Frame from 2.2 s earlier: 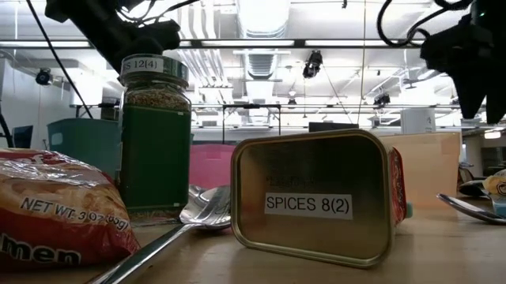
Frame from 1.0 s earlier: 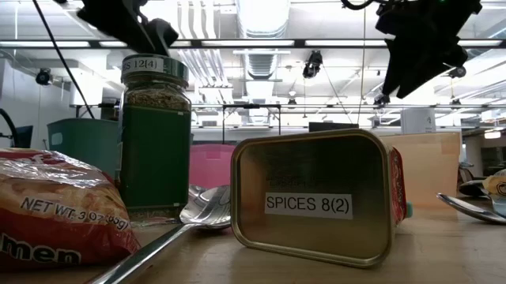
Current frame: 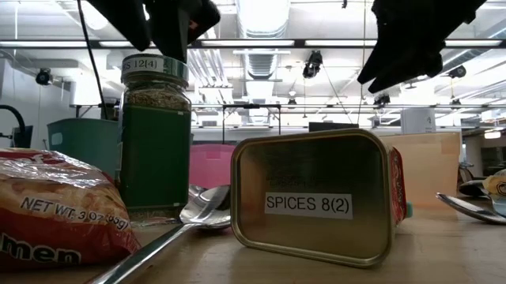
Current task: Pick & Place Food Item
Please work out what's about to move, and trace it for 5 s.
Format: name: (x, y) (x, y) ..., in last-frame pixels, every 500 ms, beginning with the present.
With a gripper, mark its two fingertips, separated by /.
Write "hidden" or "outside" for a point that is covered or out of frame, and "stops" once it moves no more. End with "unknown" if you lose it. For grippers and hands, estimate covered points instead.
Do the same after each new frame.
glass spice jar with green label: (154, 140) (154, 140) (154, 140) (157, 141) (154, 140) (151, 140) (149, 139) (153, 112) (185, 39) (212, 22) (226, 22)
red ramen packet: (54, 210) (54, 210) (54, 210) (54, 210) (48, 211) (42, 212) (38, 213) stops
robot's left gripper: (181, 67)/(149, 51) (165, 81)/(117, 33) (180, 99)/(134, 59) (183, 100)/(142, 62) (183, 124)/(133, 94) (182, 111)/(161, 93) (180, 112)/(162, 93) (181, 92)/(170, 77) (195, 15)/outside (222, 14)/outside (222, 11)/outside
robot's right gripper: (360, 82)/(370, 91) (361, 73)/(370, 85) (360, 72)/(368, 84) (359, 72)/(368, 84) (359, 71)/(368, 84) (357, 69)/(367, 83) (355, 67)/(365, 82) (341, 60)/(349, 76) (322, 6)/(323, 32) outside/(272, 11) (225, 7)/(243, 19)

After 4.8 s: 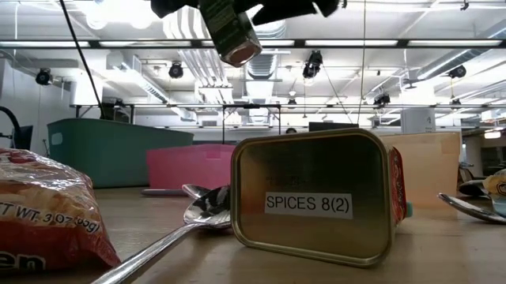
glass spice jar with green label: (226, 22) (226, 21) (224, 16) (224, 13) (231, 10) (242, 4) (247, 3) (246, 3) (246, 0) hidden hidden
robot's left gripper: (223, 11)/outside (225, 8)/outside (224, 4)/outside (223, 1)/outside outside outside outside outside outside outside outside
robot's right gripper: (234, 11)/(251, 22) (231, 8)/(250, 18) (234, 0)/(252, 14) (234, 3)/(253, 20) (231, 2)/(262, 26) (233, 4)/(265, 25) (241, 8)/(257, 19) (240, 7)/(257, 18) outside outside outside

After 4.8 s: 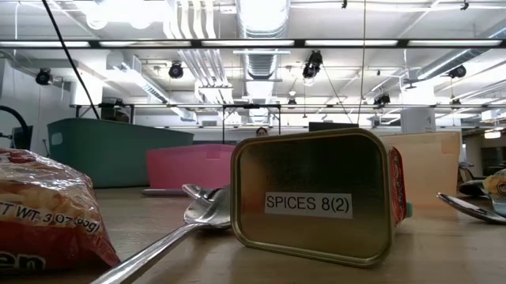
glass spice jar with green label: hidden hidden hidden hidden (161, 2) (158, 2) (168, 1) (171, 1) (173, 1) (191, 3) (240, 22)
robot's left gripper: outside outside outside outside outside outside outside outside outside outside (191, 24)/outside

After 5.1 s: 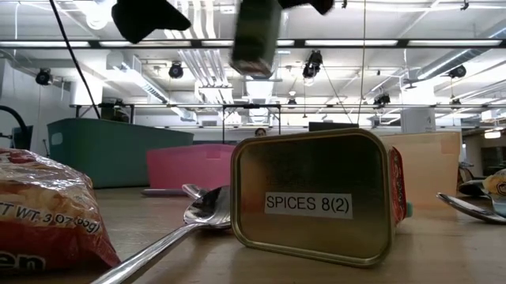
glass spice jar with green label: (258, 30) (315, 82) (329, 121) (314, 151) (310, 159) stops
robot's left gripper: (186, 27)/outside outside outside (145, 10)/outside (144, 10)/outside (144, 10)/outside (143, 12)/outside (143, 14)/outside stops
robot's right gripper: outside/(260, 16) (320, 54)/(330, 65) (311, 110)/(323, 117) (292, 124)/(305, 128) (292, 133)/(305, 138) (291, 134)/(303, 139) (289, 135)/(308, 142) (287, 133)/(308, 141) (312, 98)/(334, 108) (345, 92)/(372, 100) (364, 139)/(383, 138)

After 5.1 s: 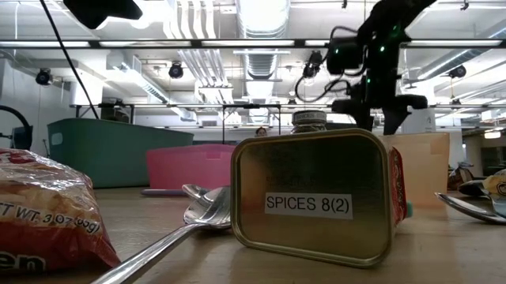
blue and orange snack bag: hidden hidden hidden hidden (387, 150) (389, 136) (390, 131) (406, 142) (431, 166) (441, 176) (441, 176)
robot's right gripper: (367, 146)/(385, 144) (379, 169)/(396, 163) (387, 167)/(397, 163) (396, 165)/(396, 165) (387, 138)/(387, 138) (383, 114)/(383, 114) (383, 108)/(383, 108) (387, 93)/(387, 93) (408, 117)/(408, 117) (423, 135)/(429, 132) (417, 159)/(441, 152)

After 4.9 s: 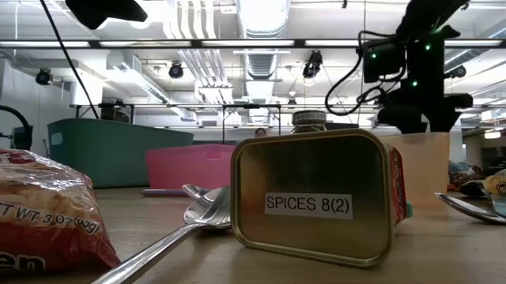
blue and orange snack bag: (441, 176) (442, 176) (444, 176) (444, 176) (436, 168) (399, 133) (365, 83) (332, 48) (300, 30) (267, 12) (262, 10)
robot's left gripper: (147, 17)/outside (146, 17)/outside (146, 17)/outside (146, 17)/outside (147, 18)/outside (152, 23)/outside (170, 22)/outside (204, 27)/outside (224, 23)/outside (229, 8)/outside outside
robot's right gripper: (415, 156)/(436, 149) (421, 174)/(447, 168) (430, 172)/(438, 170) (434, 169)/(434, 169) (430, 158)/(430, 158) (409, 124)/(409, 124) (384, 83)/(384, 83) (324, 20)/(325, 20) outside outside outside

